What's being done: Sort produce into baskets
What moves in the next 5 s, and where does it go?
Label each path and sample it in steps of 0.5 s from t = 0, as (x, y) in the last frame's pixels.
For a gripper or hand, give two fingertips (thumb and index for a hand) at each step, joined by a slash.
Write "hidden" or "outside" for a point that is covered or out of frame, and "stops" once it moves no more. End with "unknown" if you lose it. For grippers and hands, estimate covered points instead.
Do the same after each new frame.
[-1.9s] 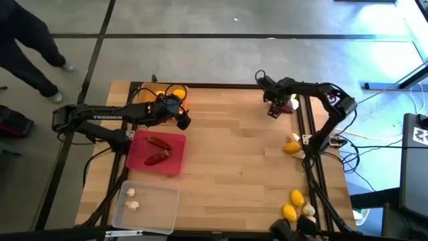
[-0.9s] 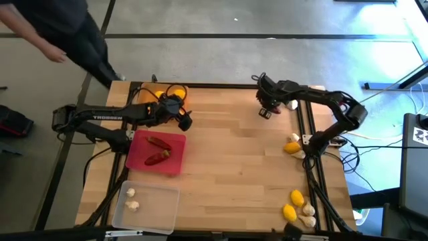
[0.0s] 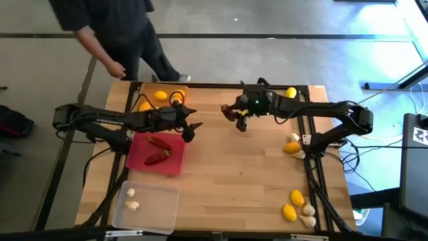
dark red pepper with pale stem: (228, 112) (217, 118) (214, 124) (211, 128) (209, 128) (207, 129) hidden hidden hidden (159, 160) (158, 159)
dark red pepper: (157, 158) (157, 158) (157, 158) (157, 158) (157, 158) (157, 158) (157, 158) (157, 158) (157, 158) (171, 150) (171, 150)
hand on the left: (125, 70)/(124, 76) (149, 57)/(147, 63) (185, 60)/(182, 66) (238, 50)/(235, 57) (261, 50)/(255, 53) (354, 40)/(348, 45) (379, 33)/(373, 38) (381, 28)/(374, 33) (384, 22)/(376, 27) (393, 20)/(384, 23) (387, 25)/(379, 29)
hand on the right: outside outside outside (267, 10)/(270, 13) (323, 8)/(327, 9) outside outside outside outside outside outside
robot's left gripper: (196, 112)/(202, 123) (203, 116)/(208, 127) (211, 123)/(213, 135) (214, 123)/(215, 137) (214, 130)/(215, 137) (212, 131)/(213, 137) (191, 139)/(191, 144) (164, 148)/(166, 152) (160, 150)/(162, 154) (160, 148)/(164, 156) (186, 138)/(187, 148)
robot's right gripper: (227, 114)/(228, 109) (217, 120)/(217, 114) (214, 128)/(214, 122) (211, 131)/(211, 125) (210, 131)/(209, 125) (214, 133)/(214, 122) (229, 138)/(229, 127) (229, 138)/(229, 127) (230, 139)/(230, 128) (230, 139)/(230, 127) (234, 132)/(236, 122)

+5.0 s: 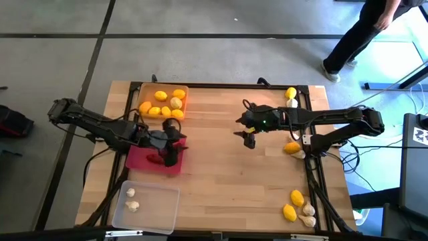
round white garlic bulb: (292, 104) hidden (292, 104) (292, 104) (292, 104) (292, 104) (292, 104) (292, 105) (291, 105) hidden (241, 119)
hand on the left: (387, 25)/(379, 29) (389, 29)/(381, 33) (388, 31)/(380, 34) (388, 31)/(380, 35) (387, 31)/(378, 34) (385, 29)/(377, 33) (387, 26)/(379, 29) (389, 21)/(380, 24) (386, 15)/(377, 18) (363, 8)/(356, 12) (350, 12)/(343, 18)
robot's left gripper: (186, 138)/(187, 148) (200, 132)/(202, 142) stops
robot's right gripper: (234, 132)/(236, 122) (260, 107)/(267, 100) (278, 94)/(287, 89) (284, 97)/(293, 93) (288, 101)/(294, 97) (288, 103)/(294, 99) (289, 103)/(294, 100) (291, 102)/(292, 101) (290, 102)/(291, 101) (276, 99)/(277, 98) (253, 110)/(254, 109)

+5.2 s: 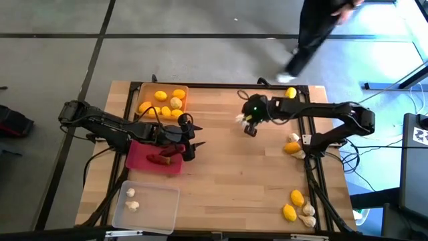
round white garlic bulb: (241, 119) (237, 125) (232, 132) (227, 138) (227, 138) (227, 138) (228, 138) (228, 137) (219, 147) (195, 171) (174, 191)
hand on the left: (348, 15)/(340, 22) (284, 27)/(277, 34) (220, 39)/(214, 45) (156, 51)/(150, 57) outside outside outside outside outside outside outside
robot's left gripper: (203, 130)/(205, 142) (203, 129)/(205, 142) (203, 129)/(205, 142) (212, 123)/(215, 136) (223, 124)/(226, 134) (226, 124)/(228, 133) (229, 131)/(230, 138) (229, 132)/(230, 136) (229, 134)/(229, 135) (203, 155)/(203, 156) (178, 188)/(178, 189)
robot's right gripper: (244, 118)/(245, 117) (234, 133)/(235, 131) (231, 136)/(232, 134) (232, 138)/(232, 131) (242, 138)/(243, 131) stops

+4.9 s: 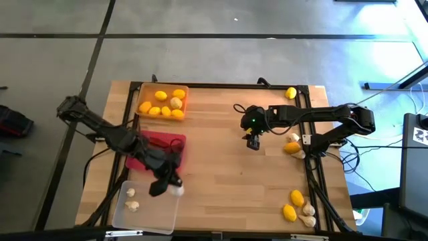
round white garlic bulb: (177, 189) (166, 195) stops
robot's left gripper: (182, 183)/(182, 184) (172, 189)/(172, 191) (167, 190)/(166, 191) (167, 188)/(167, 191) (164, 189)/(164, 195) (180, 168)/(180, 174) (191, 156)/(190, 163) stops
robot's right gripper: (243, 138)/(244, 131) (244, 137)/(245, 130) (244, 137)/(245, 129) (244, 137)/(245, 129) (242, 136)/(243, 129) (250, 137)/(251, 130) (274, 141)/(277, 135) (280, 138)/(287, 130) (284, 134)/(294, 126) (287, 138)/(297, 132) (290, 141)/(298, 135)

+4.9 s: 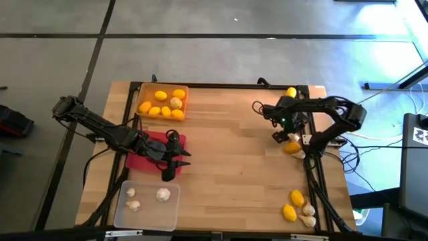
pointed cream garlic bulb: (294, 137) (294, 136) hidden (247, 126) (234, 129) (227, 133) (220, 135) (215, 138) (210, 142) (196, 156) (180, 174)
robot's left gripper: (191, 156)/(190, 164) (191, 156)/(190, 164) (192, 156)/(191, 164) (196, 153)/(195, 161) (201, 134)/(202, 146) (213, 130)/(215, 142) (220, 131)/(221, 141) (221, 132)/(222, 140) (219, 134)/(220, 142) (201, 151)/(201, 159) (184, 172)/(183, 180)
robot's right gripper: (289, 140)/(298, 134) (293, 140)/(296, 137) (284, 130)/(287, 127) (257, 126)/(259, 123) (234, 134)/(234, 128) (229, 136)/(229, 130) (221, 141)/(222, 135) (220, 142)/(220, 136) (224, 144)/(225, 131) (237, 147)/(238, 135) (238, 147)/(239, 135)

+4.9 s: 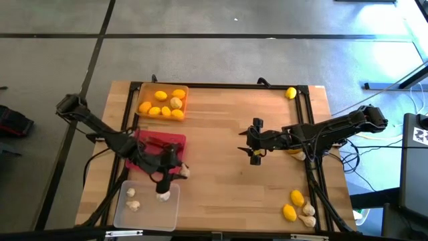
pointed cream garlic bulb: (185, 171) (159, 187) (151, 193) hidden hidden hidden hidden hidden hidden hidden hidden
robot's left gripper: (189, 169)/(187, 177) (163, 184)/(163, 192) (153, 190)/(154, 198) (155, 187)/(156, 195) (151, 185)/(152, 193) (151, 184)/(153, 192) (149, 184)/(151, 197) (166, 173)/(166, 187) (171, 180)/(167, 196) (173, 180)/(169, 196) (174, 178)/(170, 194)
robot's right gripper: (238, 147)/(239, 135) (238, 147)/(239, 134) (238, 147)/(239, 134) (238, 147)/(239, 134) (237, 145)/(239, 133) (237, 145)/(239, 133) (237, 145)/(239, 133) (240, 146)/(242, 134) (271, 149)/(274, 138) (283, 149)/(287, 139) (289, 150)/(293, 141)

